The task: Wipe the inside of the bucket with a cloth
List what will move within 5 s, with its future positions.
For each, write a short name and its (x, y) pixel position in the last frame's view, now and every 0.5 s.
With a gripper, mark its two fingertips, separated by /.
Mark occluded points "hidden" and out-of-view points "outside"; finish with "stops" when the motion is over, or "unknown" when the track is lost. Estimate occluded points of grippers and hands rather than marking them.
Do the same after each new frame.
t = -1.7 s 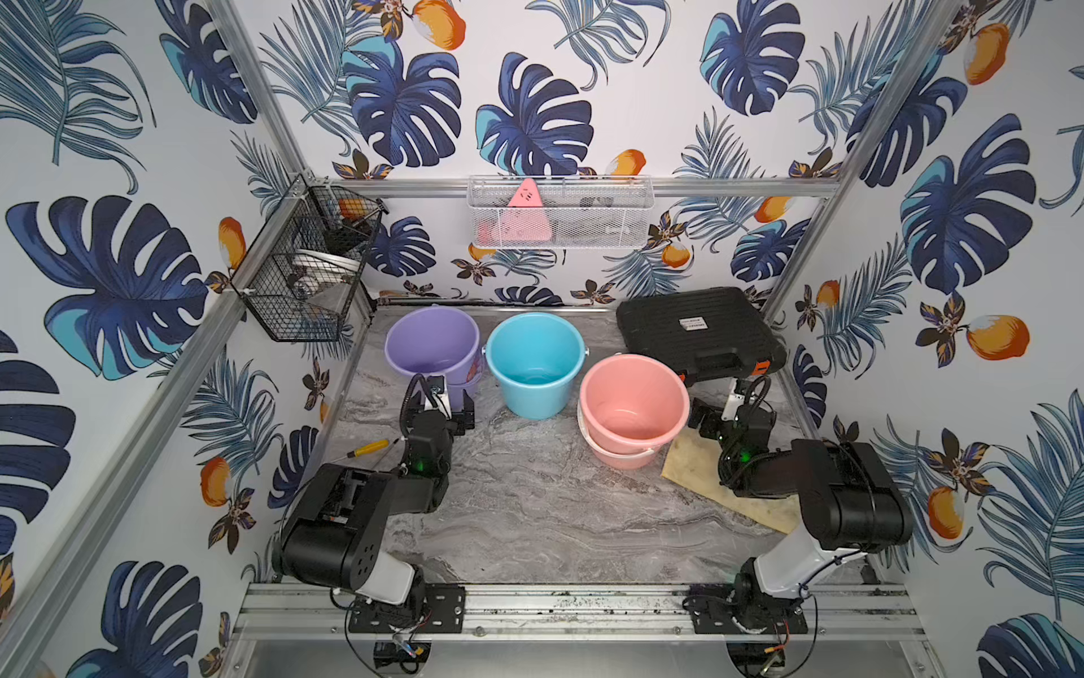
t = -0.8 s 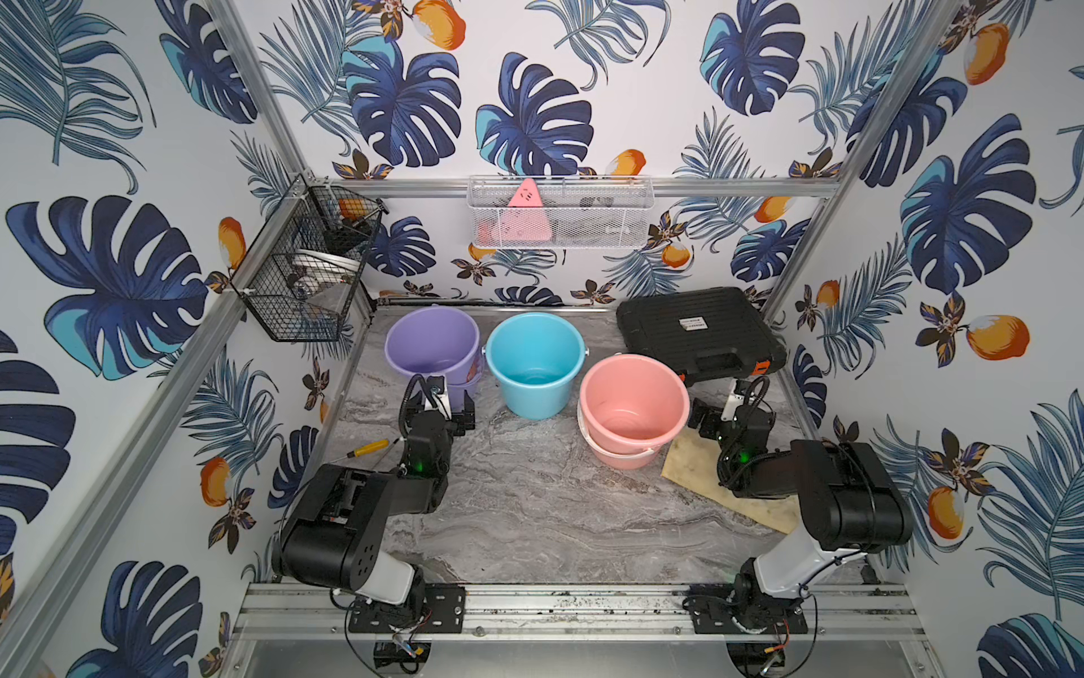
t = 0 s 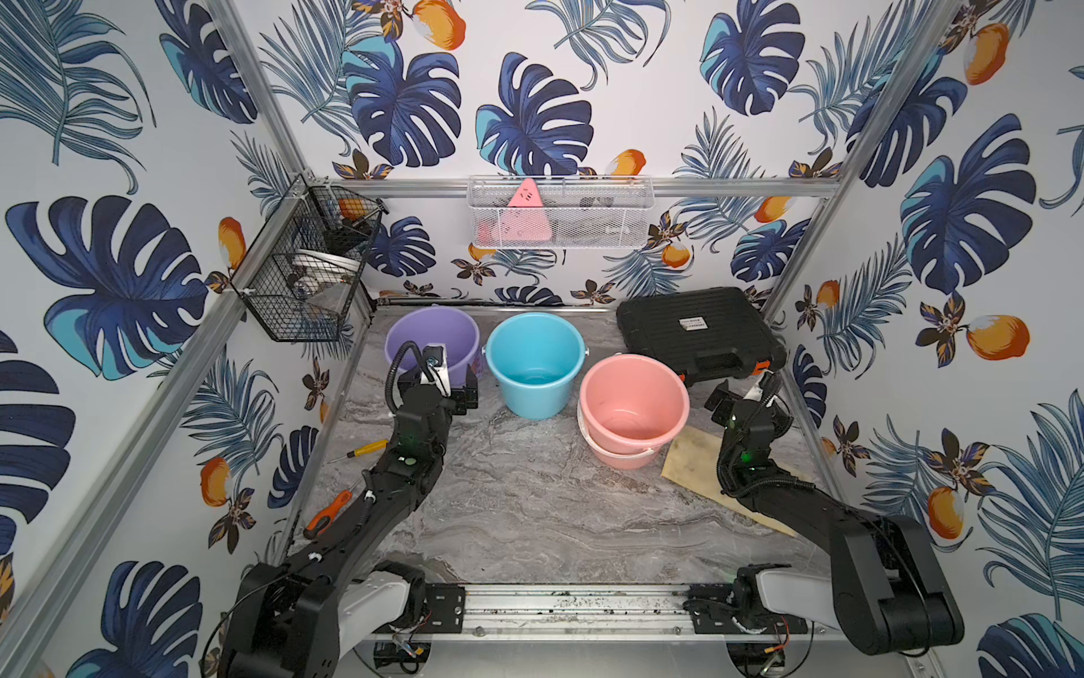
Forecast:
robot's left gripper: (422, 366)/(469, 367) (503, 362)/(551, 365) (565, 402)/(610, 397) (576, 416)/(615, 410) (579, 423)/(602, 418) (584, 422)/(597, 418) (589, 418)/(595, 417) stops
robot's right gripper: (727, 383)/(770, 403) (734, 391)/(775, 418) (732, 417)/(768, 448) (721, 422)/(756, 452) (718, 432)/(753, 462) (715, 437)/(750, 466) (713, 435)/(748, 465) (716, 445)/(753, 473) (712, 455)/(751, 481) (707, 456)/(721, 464) (713, 457)/(715, 459)

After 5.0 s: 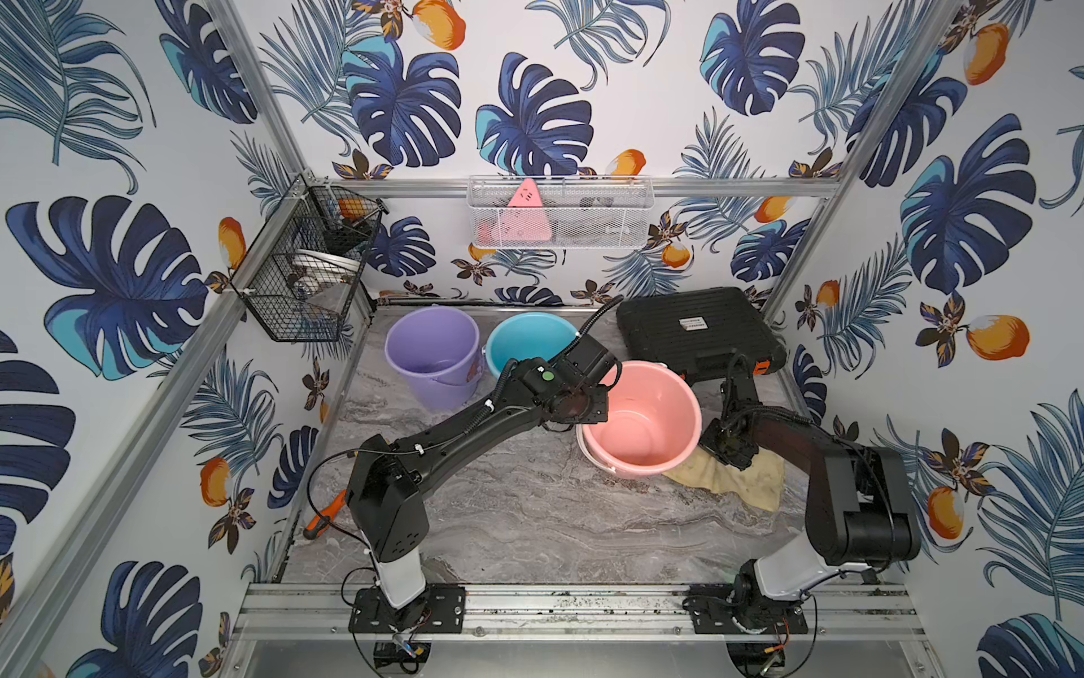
pink bucket: (639, 419) (642, 416) (645, 413) (648, 414) (644, 416) (640, 428) (639, 418) (642, 399) (647, 401) stops
yellow cloth: (728, 471) (705, 435) (682, 398) (650, 416) (642, 430) (640, 438) (635, 433) (630, 419) (636, 420) stops
robot's left gripper: (588, 409)/(594, 409) (587, 410)/(593, 410) (594, 403)/(600, 403) (604, 402)/(610, 402) (598, 408)/(604, 408) (593, 411)/(598, 411) (592, 405)/(598, 405) (601, 394)/(606, 394) (611, 395)/(617, 395) (602, 409)/(607, 408) (604, 406)/(610, 406)
robot's right gripper: (712, 455)/(714, 456) (740, 405)/(742, 406) (707, 369)/(708, 370) (644, 400)/(646, 400) (642, 413)/(644, 413) (642, 425)/(644, 425) (643, 430)/(644, 430) (650, 424)/(652, 424) (642, 433)/(644, 433) (610, 422)/(611, 422) (653, 417)/(654, 417)

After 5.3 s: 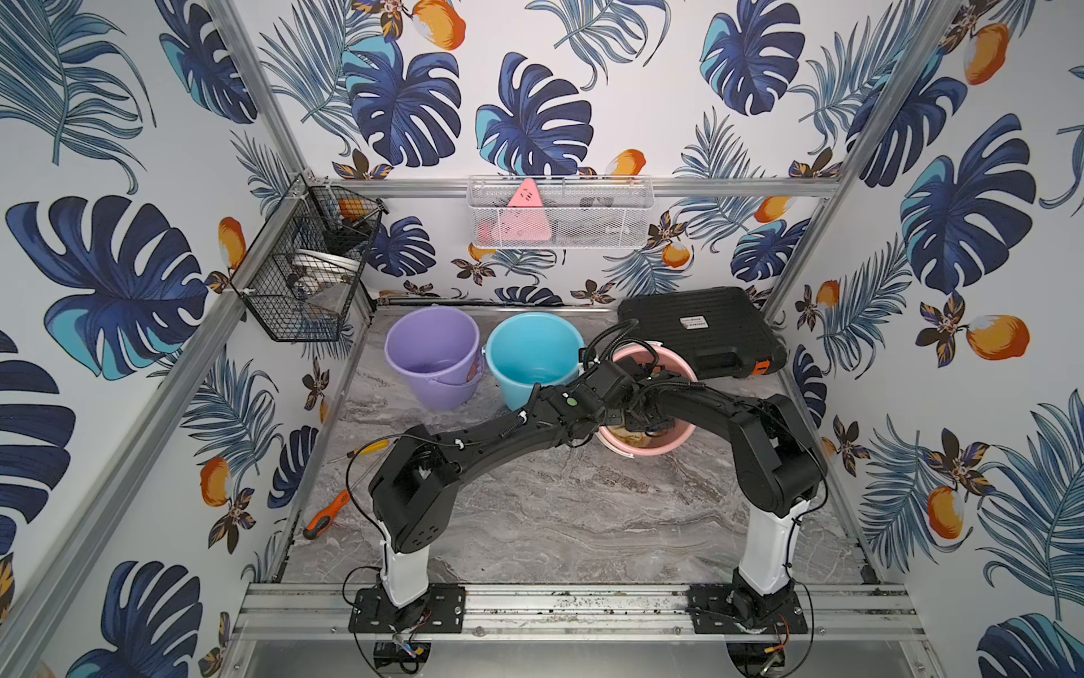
yellow cloth: (635, 431) (633, 422) hidden (622, 434) (622, 432) (622, 429) (623, 430) (619, 434) (613, 433) stops
robot's left gripper: (600, 406)/(605, 406) (597, 408)/(603, 408) (588, 407)/(594, 407) (586, 405)/(592, 405) (583, 405)/(588, 405) (581, 406)/(586, 406) (581, 404)/(586, 403) (584, 406)/(589, 406) (577, 409)/(582, 409) stops
robot's right gripper: (653, 423)/(654, 423) (613, 430)/(615, 430) (599, 423)/(601, 424) (642, 428)/(644, 428) (623, 436)/(625, 436) (603, 434)/(604, 434) (647, 422)/(649, 422) (632, 440)/(634, 440) (591, 426)/(592, 427) (637, 430)/(639, 430) (646, 440)/(648, 440)

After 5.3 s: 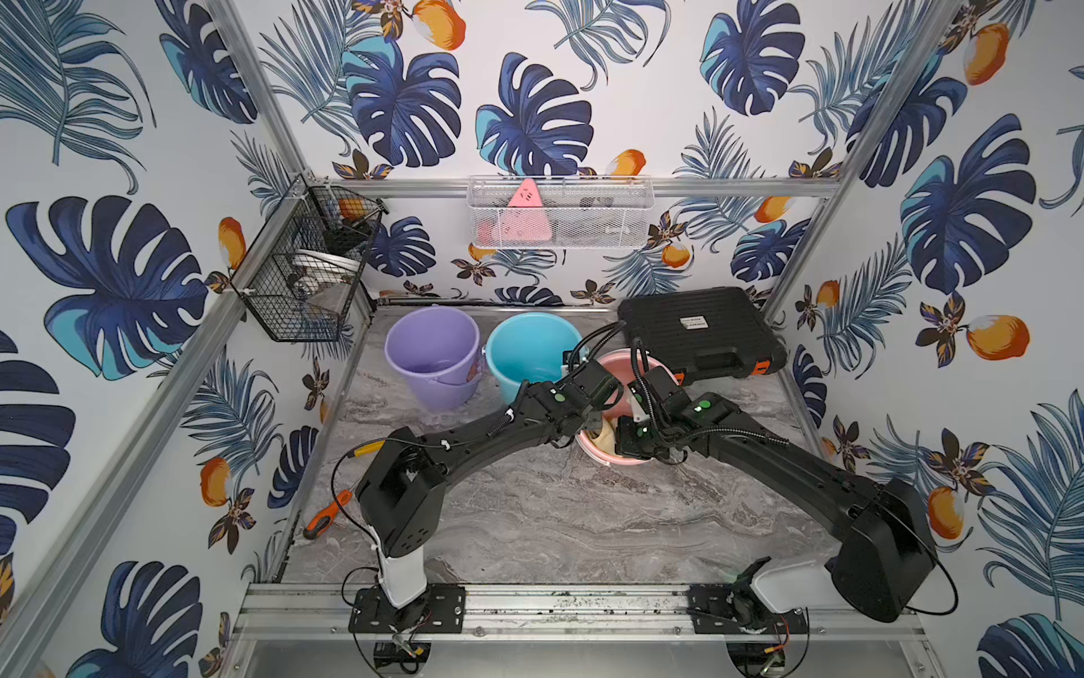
pink bucket: (628, 407) (629, 406) (630, 405) (630, 403) (636, 419) (640, 431) (638, 427) (635, 420) (631, 423) stops
yellow cloth: (608, 437) (633, 440) (659, 443) (684, 446) (660, 440) (636, 436) (619, 437) (623, 425) (620, 432) (613, 434) (609, 433)
robot's left gripper: (575, 409)/(581, 409) (573, 406)/(579, 406) (575, 396)/(580, 396) (580, 403)/(585, 403) (592, 418)/(598, 418) (594, 428)/(599, 429) (592, 422)/(597, 422) (591, 417)/(597, 418) (588, 418)/(593, 418) (581, 421)/(586, 421) (577, 417)/(582, 417)
robot's right gripper: (614, 448)/(616, 448) (624, 460)/(626, 460) (704, 461)/(706, 462) (696, 429)/(698, 430) (642, 398)/(644, 398) (623, 392)/(625, 392) (595, 405)/(597, 405) (623, 388)/(625, 388) (633, 394)/(635, 394) (616, 412)/(618, 411) (614, 422)/(616, 422)

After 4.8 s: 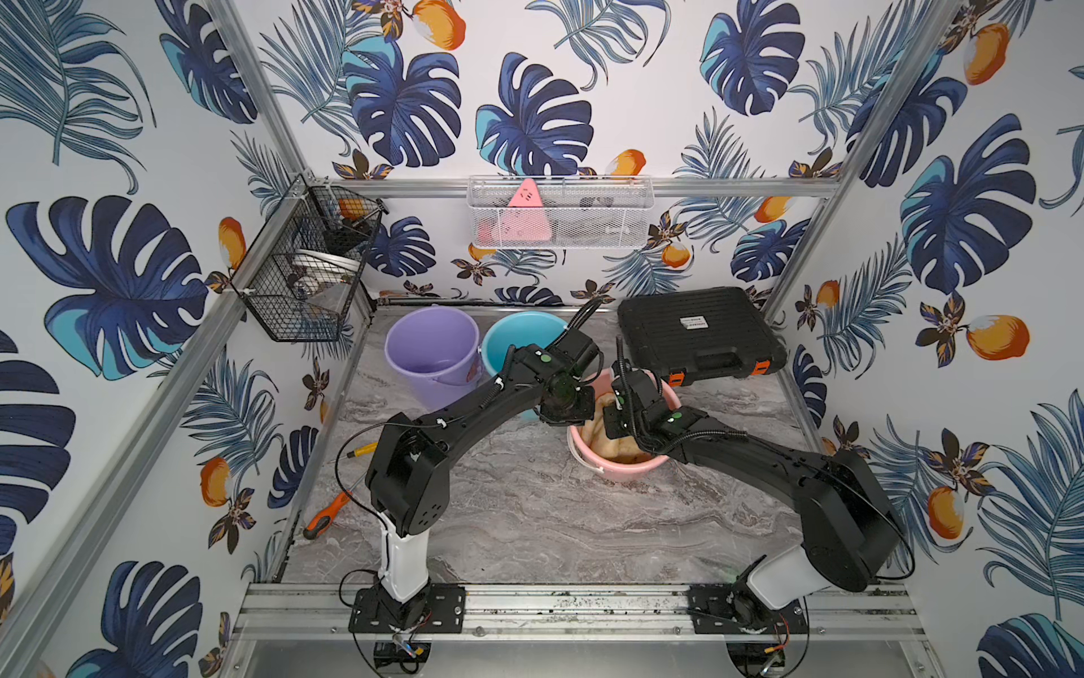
pink bucket: (625, 422) (625, 414) (624, 407) (622, 403) (611, 407) (617, 410) (619, 403) (614, 402) (614, 411) stops
robot's right gripper: (613, 412)/(614, 412) (619, 423)/(620, 423) (626, 416)/(628, 416) (589, 419)/(591, 419) (580, 436)/(581, 436) (618, 416)/(620, 415) (610, 410)/(611, 410) (577, 419)/(579, 419) (580, 440)/(581, 440) (586, 444)/(587, 444) (589, 446)/(591, 447)

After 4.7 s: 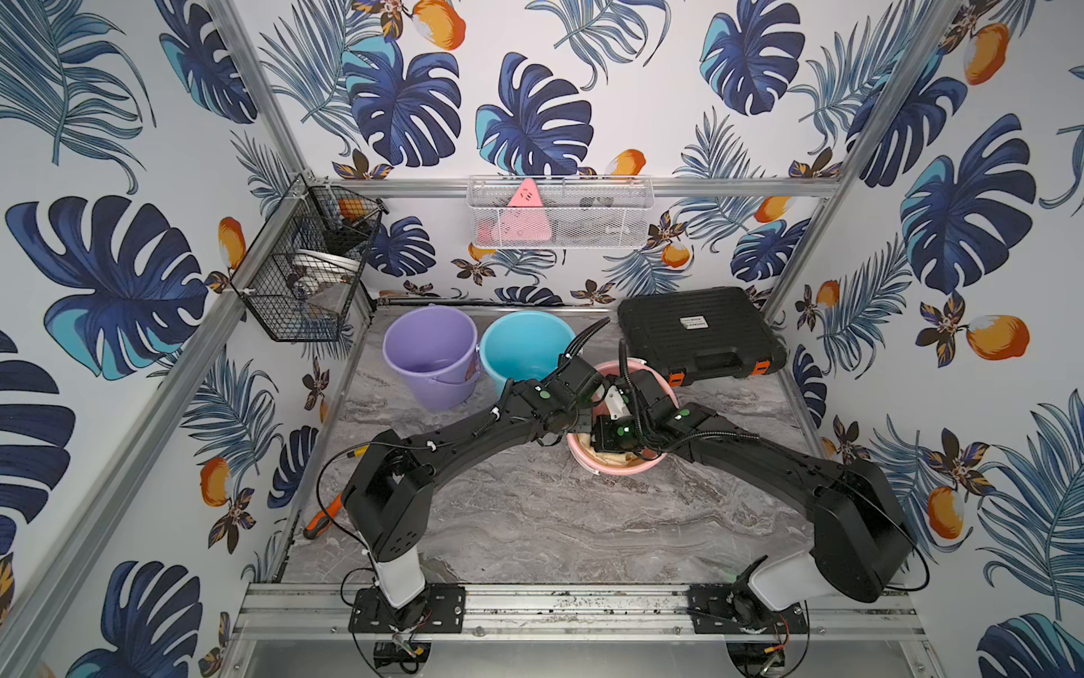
pink bucket: (623, 417) (618, 413) (615, 407) (620, 406) (644, 415) (653, 419) (662, 422) (656, 424) (649, 418) stops
yellow cloth: (615, 449) (620, 449) (655, 454) (693, 450) (666, 434) (658, 429) (650, 424) (643, 429) (642, 428) (642, 428) (649, 418)
robot's left gripper: (571, 416)/(577, 416) (563, 408)/(569, 408) (570, 407)/(576, 407) (569, 402)/(574, 402) (597, 410)/(602, 410) (606, 422)/(611, 422) (613, 417)/(619, 418) (605, 421)/(611, 421) (591, 408)/(597, 408) stops
robot's right gripper: (583, 442)/(584, 442) (607, 451)/(609, 451) (653, 442)/(655, 443) (723, 442)/(725, 443) (653, 402)/(655, 403) (661, 389)/(663, 389) (661, 395)/(662, 395) (640, 400)/(641, 400) (666, 398)/(668, 398) (668, 422)/(670, 423) (670, 404)/(672, 404)

